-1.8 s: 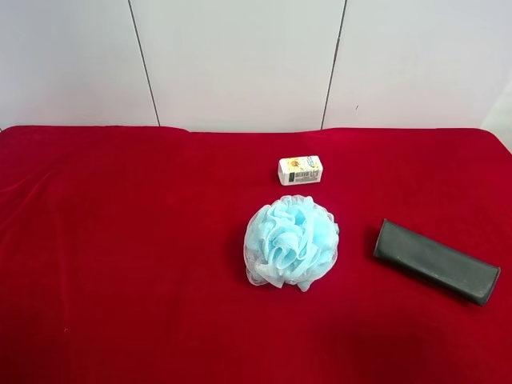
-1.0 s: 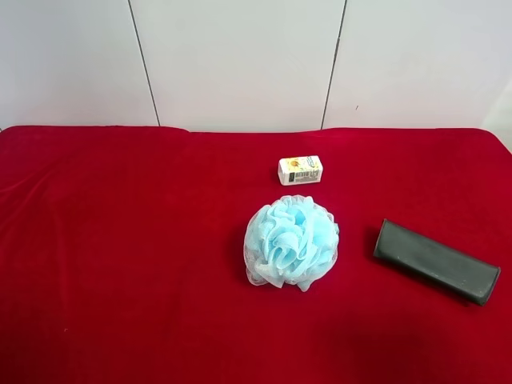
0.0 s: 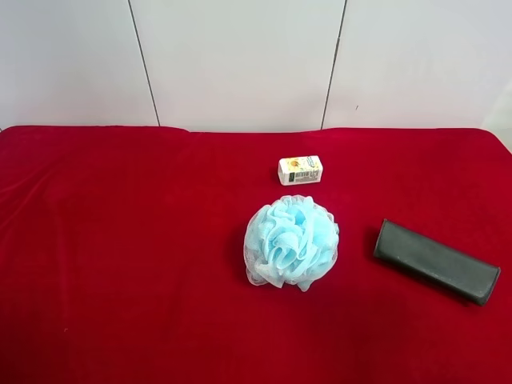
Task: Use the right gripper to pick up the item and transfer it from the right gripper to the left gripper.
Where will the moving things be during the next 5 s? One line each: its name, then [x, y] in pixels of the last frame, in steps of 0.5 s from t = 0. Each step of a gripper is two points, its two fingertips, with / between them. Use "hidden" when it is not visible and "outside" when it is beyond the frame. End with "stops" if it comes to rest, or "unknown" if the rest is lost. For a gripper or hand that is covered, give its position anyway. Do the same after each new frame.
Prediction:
right gripper: outside outside [469, 232]/[479, 215] [447, 252]/[457, 232] [456, 266]/[468, 244] [477, 296]/[488, 264] [488, 311]/[500, 273] [484, 299]/[499, 264] [466, 300]/[484, 263] [455, 306]/[474, 266] [455, 307]/[472, 270]

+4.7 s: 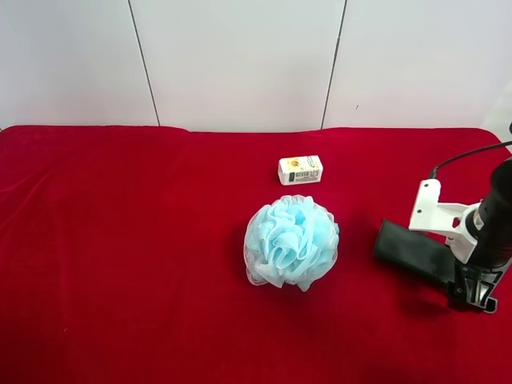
black leather glasses case: [435, 262] [434, 262] [433, 262] [431, 257] [425, 229] [376, 190] [313, 184] [288, 175] [257, 160] [231, 147] [219, 139]
light blue bath pouf: [291, 242] [291, 242] [291, 242] [291, 242] [291, 242] [291, 242] [290, 242] [281, 246] [286, 244] stops
right gripper: [454, 306]/[473, 266] [456, 307]/[471, 274] [458, 308]/[469, 282] [457, 304]/[466, 284] [449, 279]/[458, 262] [390, 245]/[401, 231] [312, 246]/[330, 229] [285, 244]/[305, 227] [257, 225]/[274, 210] [233, 208]/[249, 195] [223, 198]/[239, 184]

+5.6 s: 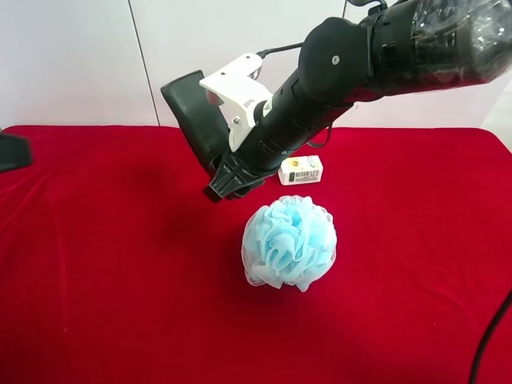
black leather glasses case: [205, 131] [203, 131] [202, 131] [200, 130] [200, 130] [197, 131] [184, 136] [178, 139] [175, 137] [175, 141] [177, 150]
left gripper: [31, 157]/[26, 146] [91, 139]/[84, 130] [152, 122]/[142, 113] [212, 105]/[199, 97] [222, 106]/[206, 100] [224, 107]/[208, 101] [197, 106]/[186, 96] [180, 106]/[173, 98] [175, 102]/[170, 95] [173, 103]/[168, 96] [172, 107]/[167, 99]
right gripper: [212, 186]/[227, 173] [208, 186]/[224, 173] [204, 186]/[220, 173] [200, 186]/[217, 174] [193, 182]/[211, 171] [188, 179]/[207, 170] [181, 182]/[200, 172] [181, 183]/[199, 172] [178, 182]/[197, 171] [171, 183]/[193, 173] [157, 184]/[184, 175]

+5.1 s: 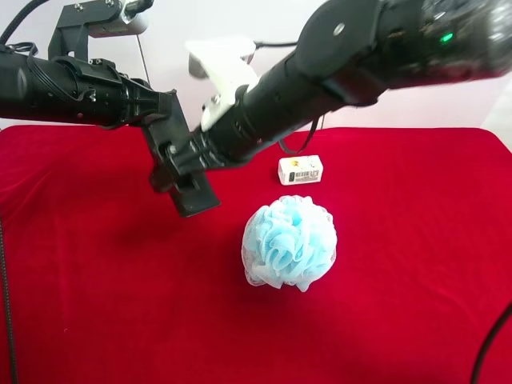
black leather glasses case: [178, 152] [178, 152] [176, 152] [174, 153] [170, 153] [164, 155] [148, 170] [131, 185] [126, 193] [121, 196] [113, 198]
left gripper: [171, 108]/[166, 100] [171, 108]/[166, 100] [170, 108]/[165, 100] [169, 108]/[164, 101] [166, 107]/[161, 101] [162, 109]/[157, 103] [157, 130]/[147, 120] [151, 151]/[137, 137] [149, 163]/[133, 147] [141, 174]/[138, 156] [116, 176]/[130, 157]
right gripper: [154, 185]/[182, 176] [185, 157]/[205, 150] [289, 216]/[314, 178] [410, 296]/[444, 220] [478, 331]/[505, 242] [501, 331]/[510, 248] [501, 326]/[510, 244] [501, 322]/[510, 241] stops

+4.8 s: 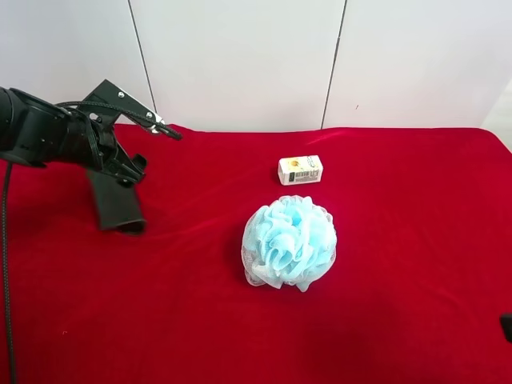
left gripper: [130, 182]/[142, 163] [101, 169]/[116, 150] [71, 153]/[88, 131] [38, 137]/[56, 106] [35, 144]/[51, 106] [47, 150]/[64, 110] [55, 151]/[74, 110] [64, 156]/[85, 115] [70, 166]/[94, 124] [81, 162]/[110, 128] [74, 161]/[82, 139]

